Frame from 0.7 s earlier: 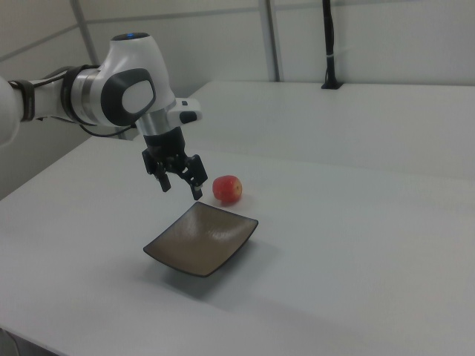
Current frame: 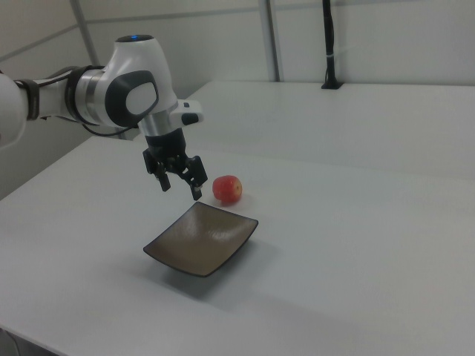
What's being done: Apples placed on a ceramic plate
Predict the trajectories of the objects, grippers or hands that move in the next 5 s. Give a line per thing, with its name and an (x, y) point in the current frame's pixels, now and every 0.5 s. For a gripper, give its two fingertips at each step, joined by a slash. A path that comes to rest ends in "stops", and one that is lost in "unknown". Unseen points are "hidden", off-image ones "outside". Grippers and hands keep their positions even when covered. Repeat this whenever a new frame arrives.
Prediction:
red apple: (227, 190) (227, 190) (227, 190) (227, 190) (227, 190) (227, 189) (225, 185) (221, 175) (217, 167) (200, 223) (193, 243)
gripper: (197, 198)/(169, 190) (215, 177)/(188, 170) (227, 165)/(200, 158) (230, 172)/(204, 168) (234, 182)/(208, 180) (237, 184)/(211, 184) (237, 188)/(218, 189) (246, 170)/(227, 171) (228, 166)/(208, 168) (214, 188)/(191, 191) (212, 189)/(185, 192)

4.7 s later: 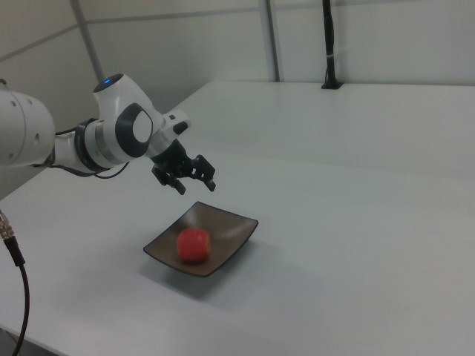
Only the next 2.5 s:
gripper: (213, 188)/(186, 192) (212, 190)/(184, 193) (189, 213)/(161, 208) (188, 201)/(157, 193) (193, 195)/(162, 187) (202, 188)/(171, 182)

